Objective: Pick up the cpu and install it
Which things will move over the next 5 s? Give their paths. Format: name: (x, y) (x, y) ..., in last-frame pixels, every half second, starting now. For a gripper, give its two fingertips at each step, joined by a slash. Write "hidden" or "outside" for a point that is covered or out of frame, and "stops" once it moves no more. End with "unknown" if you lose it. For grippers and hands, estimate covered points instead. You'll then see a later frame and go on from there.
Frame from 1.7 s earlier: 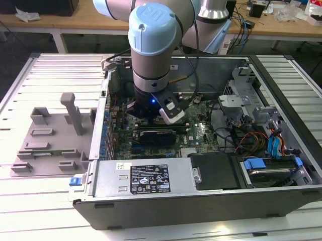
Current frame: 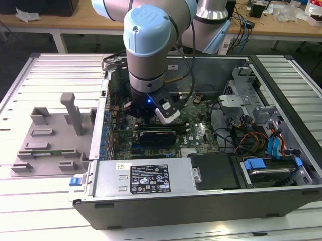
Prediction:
gripper: (148, 121)/(148, 122) (148, 120)/(148, 120) (149, 119)/(149, 119) (150, 120)/(150, 120) (159, 120)/(159, 120) (164, 118)/(164, 118) (164, 114)/(164, 114) (164, 115)/(164, 115) (166, 113)/(166, 113) (167, 112)/(166, 112) (167, 108)/(167, 108)

